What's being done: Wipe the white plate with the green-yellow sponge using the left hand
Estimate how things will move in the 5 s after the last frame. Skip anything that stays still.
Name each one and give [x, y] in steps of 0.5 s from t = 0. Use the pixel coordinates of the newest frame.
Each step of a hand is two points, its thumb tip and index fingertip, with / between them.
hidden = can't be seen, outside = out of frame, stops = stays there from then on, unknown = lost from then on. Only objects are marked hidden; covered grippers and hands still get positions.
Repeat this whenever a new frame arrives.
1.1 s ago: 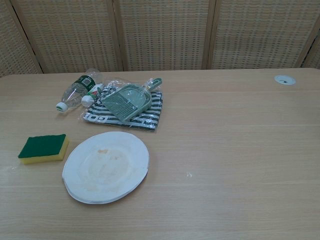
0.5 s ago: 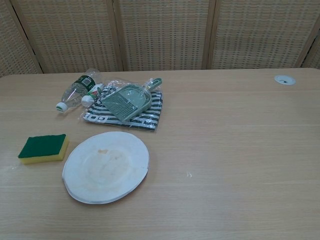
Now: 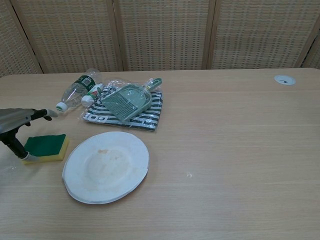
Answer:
green-yellow sponge: [44, 149] [44, 149] [43, 148] [65, 136] [95, 127] [106, 137] [106, 149] [114, 141] [121, 145] [125, 142] [128, 139]
white plate: [106, 167] [106, 167] [106, 167] [106, 167] [106, 167] [105, 168] [104, 169] [109, 168] [113, 166] stops
robot hand: [38, 159]/[58, 116] [50, 160]/[65, 128] [55, 157]/[65, 132] [76, 139]/[81, 117] [104, 127]/[106, 106] [115, 136]/[117, 116] [116, 149]/[119, 128] [122, 141]/[125, 120] [130, 145]/[133, 124] [135, 143]/[138, 122] [138, 140]/[140, 118]

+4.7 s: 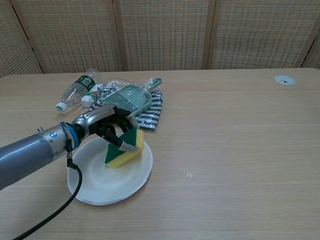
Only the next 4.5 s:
green-yellow sponge: [126, 148] [129, 135] [128, 135] [126, 138] [122, 152] [139, 138] [140, 146] [115, 117] [78, 124] [44, 145]
white plate: [110, 169] [115, 168] [116, 168] [116, 169] [113, 172] [123, 169] stops
robot hand: [137, 149]/[139, 129] [138, 135]/[140, 113] [138, 136]/[141, 115] [137, 141]/[141, 120] [135, 159]/[140, 137] [149, 141]/[154, 119] [152, 151]/[156, 129] [126, 122]/[131, 99] [84, 129]/[98, 97] [47, 151]/[70, 109]

